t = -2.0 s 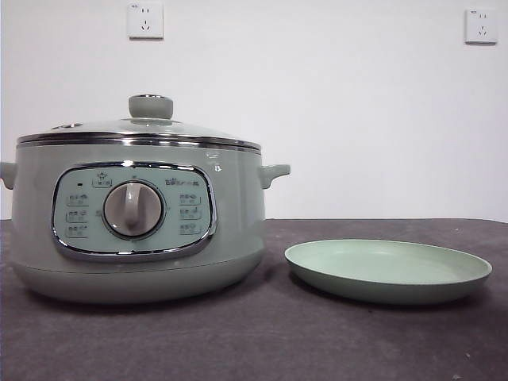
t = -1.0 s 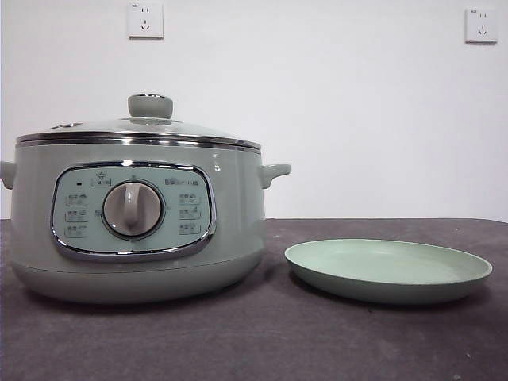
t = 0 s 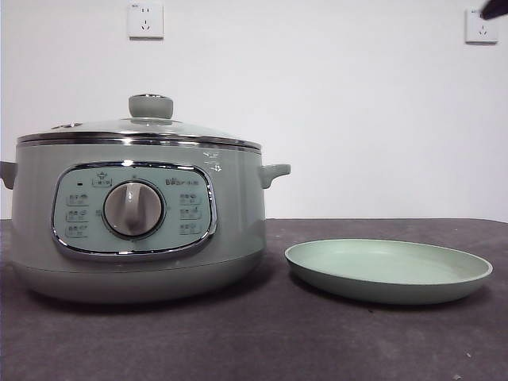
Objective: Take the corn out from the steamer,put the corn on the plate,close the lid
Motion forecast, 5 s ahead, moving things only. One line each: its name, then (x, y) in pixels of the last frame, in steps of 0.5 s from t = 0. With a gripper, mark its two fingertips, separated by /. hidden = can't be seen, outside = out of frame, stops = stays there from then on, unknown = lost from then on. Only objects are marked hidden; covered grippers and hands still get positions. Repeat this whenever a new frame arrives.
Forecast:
glass steamer lid with knob: (139, 128) (139, 128) (139, 128) (139, 128) (139, 128) (137, 125) (104, 48) hidden hidden hidden hidden
left gripper: outside (30, 29)/(56, 1) (82, 54)/(124, 24) (127, 104)/(179, 85) (132, 116)/(175, 112) (130, 113)/(170, 111) (92, 25)/(133, 21) outside outside outside outside
right gripper: (448, 0)/(482, 17) (431, 6)/(468, 43) (426, 7)/(465, 50) (426, 8)/(466, 51) (426, 9)/(467, 52) (414, 3)/(452, 49) (333, 2)/(375, 48) (226, 42)/(280, 82) (131, 158)/(199, 162) (148, 196)/(189, 198) (337, 47)/(362, 32)

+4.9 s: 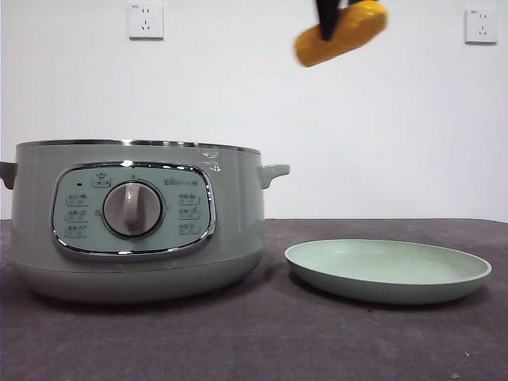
glass steamer lid with knob: hidden (81, 0) (83, 0) (83, 3) (81, 17) (114, 79) (133, 121) (137, 125) stops
yellow corn cob: (341, 33) (429, 93) (384, 222) (388, 258) stops
left gripper: outside outside outside outside outside (104, 56)/(147, 55) (126, 106)/(168, 104) (130, 112)/(171, 111) (131, 114)/(180, 108) (96, 31)/(149, 24) outside
right gripper: (326, 39)/(351, 24) (412, 103)/(438, 88) (368, 229)/(397, 218) (370, 258)/(406, 247) (363, 218)/(425, 214) (375, 134)/(440, 140) (386, 99)/(451, 108) (392, 102)/(457, 109) (394, 101)/(458, 108) (409, 56)/(456, 64) outside

